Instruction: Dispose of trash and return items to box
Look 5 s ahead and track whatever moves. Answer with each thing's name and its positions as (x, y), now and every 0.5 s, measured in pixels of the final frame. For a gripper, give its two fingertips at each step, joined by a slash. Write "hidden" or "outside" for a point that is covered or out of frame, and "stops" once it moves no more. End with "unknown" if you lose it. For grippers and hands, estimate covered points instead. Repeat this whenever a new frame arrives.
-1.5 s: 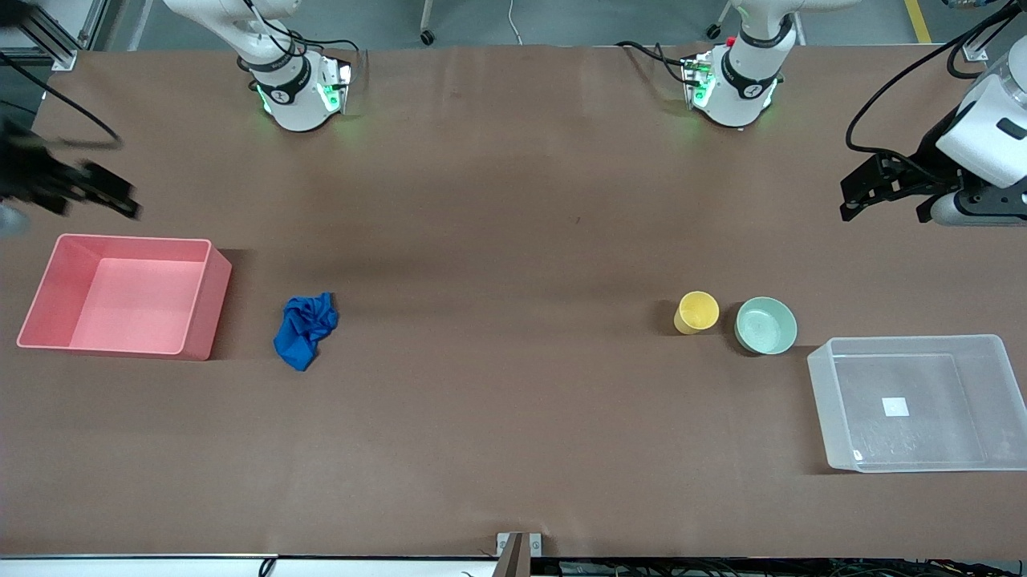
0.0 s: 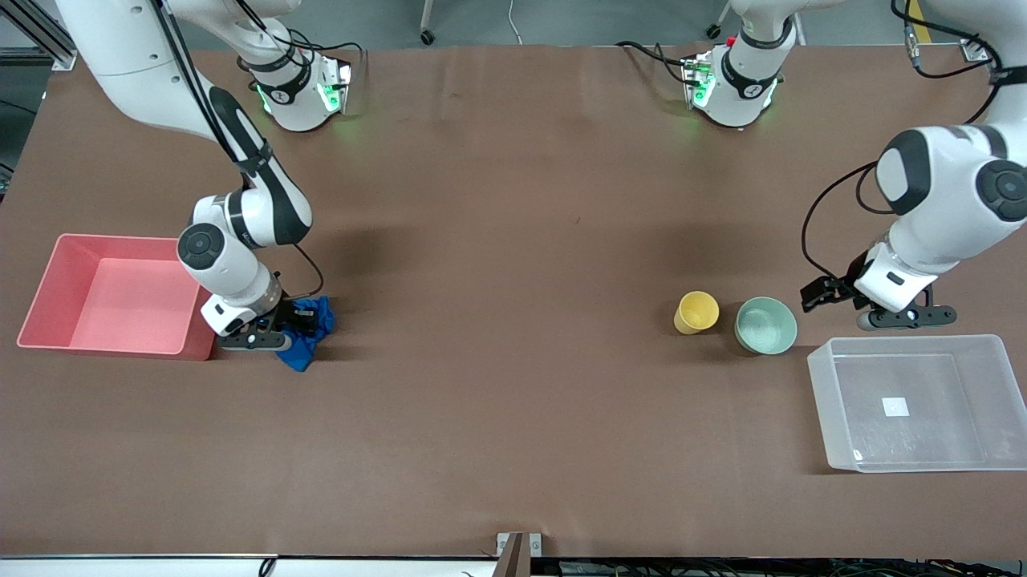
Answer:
crumpled blue cloth: (305, 330) (244, 313) (184, 296) (88, 286) (111, 296) (141, 306) (149, 309) stops
mint green bowl: (765, 325) (765, 325) (765, 325) (765, 325) (785, 321) (805, 317) (860, 351) (898, 387) (895, 396) (892, 399) (887, 401)
robot's left gripper: (807, 308)/(853, 305) (794, 315)/(835, 311) (778, 319)/(816, 314) (764, 321)/(799, 317) (777, 322)/(786, 321) (819, 315)/(820, 315) (877, 361)/(878, 361) (928, 395)/(929, 395) (918, 397)/(919, 397) (915, 401)/(917, 401) (907, 402)/(927, 401)
robot's right gripper: (288, 334)/(313, 334) (297, 334)/(302, 334) (218, 300)/(224, 301) (76, 287)/(83, 287) (121, 299)/(131, 298) (97, 308)/(142, 305) (54, 270)/(112, 277) outside/(51, 201) stops

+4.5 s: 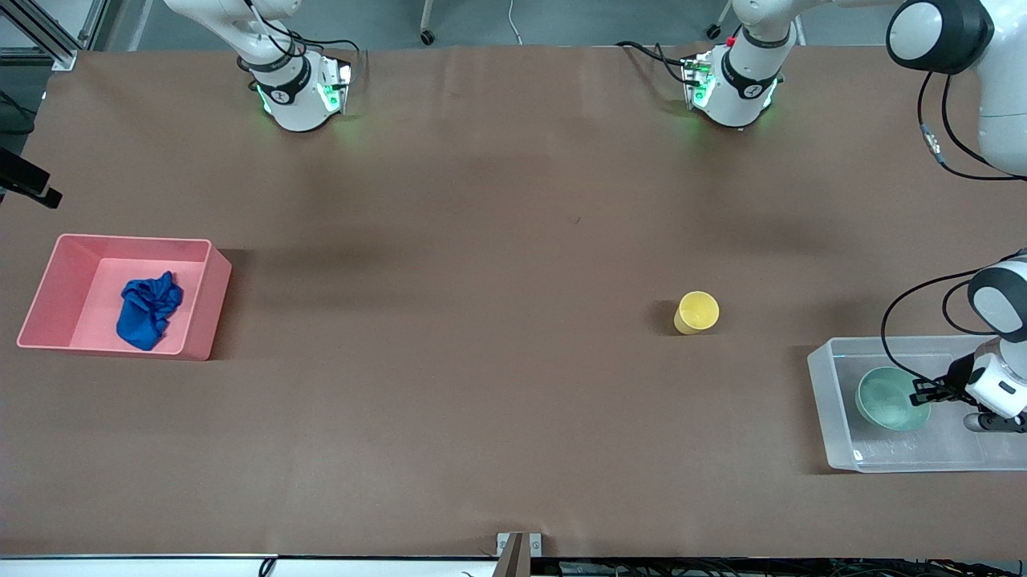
yellow cup: (696, 313) (696, 313) (696, 313) (696, 313) (696, 313) (696, 313) (768, 334) (867, 364) (920, 374) (900, 383) (894, 386)
robot's left gripper: (915, 401)/(916, 401) (908, 401)/(925, 401) (916, 396)/(971, 402) (791, 315)/(842, 324) (712, 293)/(754, 304) (702, 314)/(717, 318) (741, 336)/(743, 337) (885, 370)/(887, 370) (946, 380)/(948, 381) (919, 388)/(922, 388) (933, 391)/(966, 397)

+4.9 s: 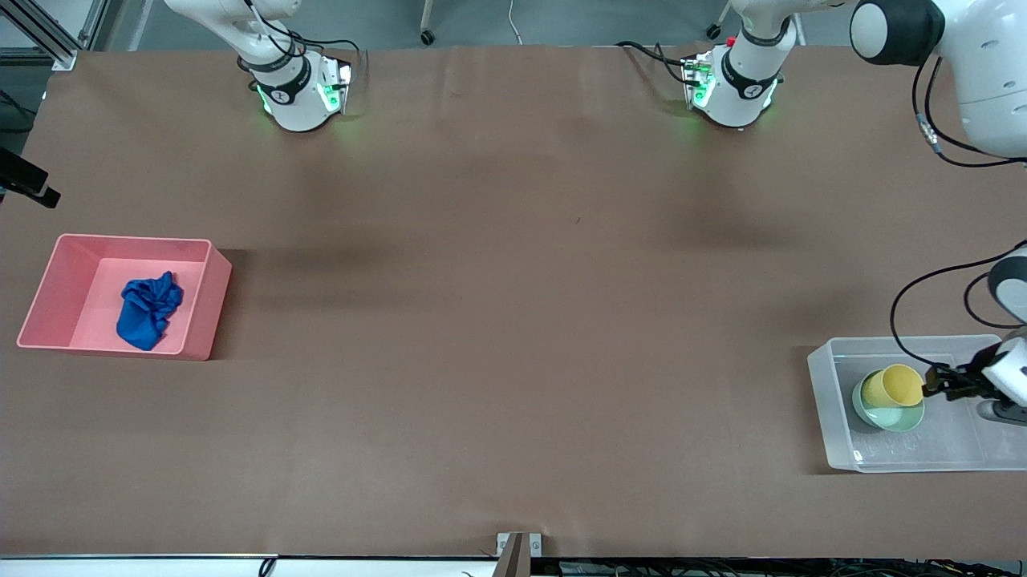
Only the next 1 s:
robot's left gripper: (927, 392)/(949, 396) (928, 355)/(995, 365) (892, 240)/(964, 252)

